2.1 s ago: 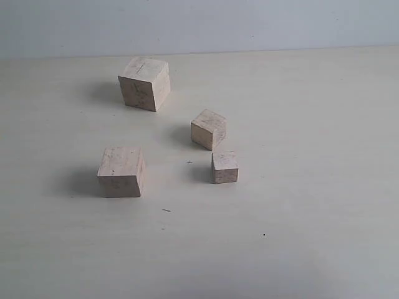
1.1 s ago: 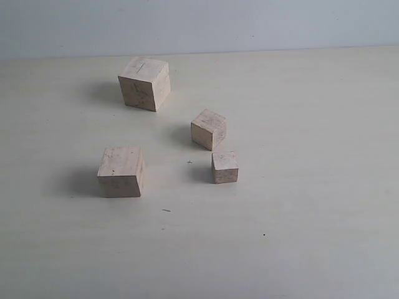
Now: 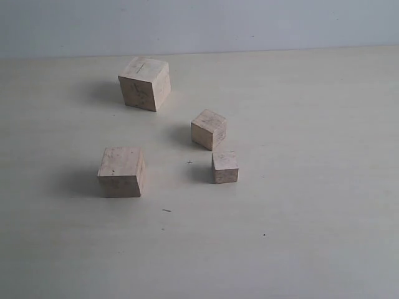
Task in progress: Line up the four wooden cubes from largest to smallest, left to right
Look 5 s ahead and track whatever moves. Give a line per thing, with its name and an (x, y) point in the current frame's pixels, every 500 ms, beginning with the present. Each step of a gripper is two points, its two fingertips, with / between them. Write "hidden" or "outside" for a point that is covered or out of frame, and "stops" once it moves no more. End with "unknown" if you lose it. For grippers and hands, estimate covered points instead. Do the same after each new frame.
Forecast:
largest wooden cube: (145, 83) (145, 83) (145, 83) (145, 83) (145, 83) (145, 83) (145, 83) (144, 84) (143, 84) (141, 89) (141, 96)
robot's right gripper: outside outside (262, 19)/(273, 16) (174, 59)/(202, 30) (152, 73)/(183, 41) (134, 83)/(160, 52) (136, 78)/(163, 53) (138, 84)/(164, 58) (140, 89)/(163, 67) (135, 93)/(153, 71) (138, 107)/(148, 82)

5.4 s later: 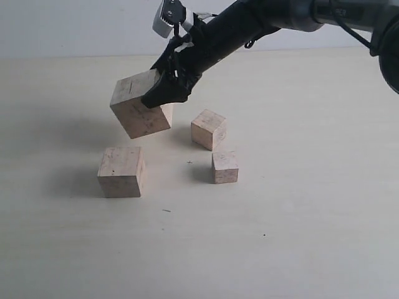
largest wooden cube: (142, 103) (140, 114) (139, 122) (144, 119) stops
second-largest wooden cube: (122, 172) (122, 172) (122, 172) (122, 172) (122, 172) (122, 172) (122, 172) (122, 172) (119, 164) (121, 118) (188, 42)
robot's right gripper: (144, 104)/(152, 78) (139, 119)/(147, 93) (146, 132)/(152, 103) (154, 124)/(161, 94) (152, 117)/(157, 86) (127, 95)/(127, 61) (103, 175)/(105, 134) (108, 185)/(119, 144) (115, 193)/(125, 161) (110, 139)/(116, 105) (186, 52)/(201, 27)

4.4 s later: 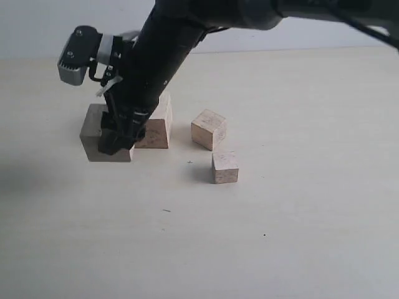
second-largest wooden cube: (108, 133) (175, 57) (195, 66) (193, 99) (193, 114) (183, 120) (182, 123) (180, 126) stops
second-smallest wooden cube: (209, 129) (209, 129) (209, 129) (212, 133) (219, 142) stops
robot's right gripper: (103, 153)/(111, 120) (177, 71)/(189, 42) (186, 79)/(199, 58) (188, 113)/(196, 93) (192, 125)/(194, 103) (181, 132)/(183, 109) (184, 136)/(184, 112) (177, 134)/(180, 108) (173, 94)/(178, 67) (209, 76)/(214, 71) (223, 94)/(223, 94)

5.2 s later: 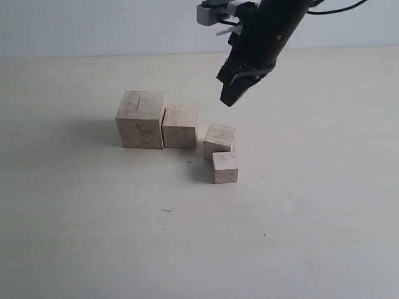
second-smallest wooden cube: (219, 142) (219, 142) (219, 140) (217, 135) (216, 131) (215, 131) (211, 130) (203, 128) stops
smallest wooden cube: (225, 167) (225, 167) (222, 163) (216, 155) (214, 151) stops
robot's right gripper: (225, 104)/(229, 101) (224, 147)/(242, 139) (226, 159)/(247, 153) (220, 149)/(241, 144) (229, 142)/(250, 135) (243, 137)/(264, 128) (228, 132)/(249, 125) (218, 128)/(239, 122) (227, 119)/(247, 111) (224, 120)/(237, 116) (223, 165)/(237, 142)

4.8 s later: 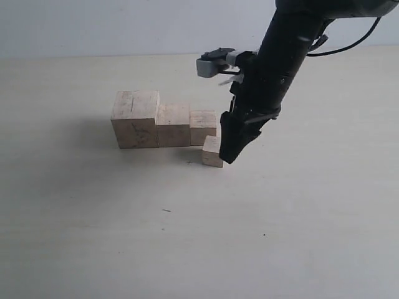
smallest wooden cube: (214, 151) (214, 151) (214, 151) (223, 147) (245, 136) (267, 125) (242, 108) (229, 126) (230, 126) (231, 131) (230, 130)
robot's right gripper: (225, 160)/(242, 142) (221, 155)/(234, 130) (214, 157)/(226, 132) (213, 163)/(225, 138) (220, 166)/(228, 151) (275, 135)/(281, 118) (248, 124)/(248, 108) (237, 138)/(236, 122) (238, 136)/(237, 120) (237, 134)/(237, 115) (236, 102)/(245, 83)

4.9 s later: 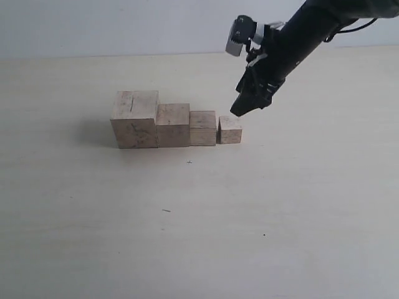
robot's right gripper: (234, 112)/(240, 92) (255, 111)/(272, 105) (244, 127)/(257, 125) (240, 128)/(253, 126) (238, 129)/(250, 127) (241, 126)/(254, 123) (254, 100)/(255, 100) (272, 93)/(272, 93) (322, 102)/(322, 102) (380, 65)/(380, 65) (390, 56)/(390, 56)

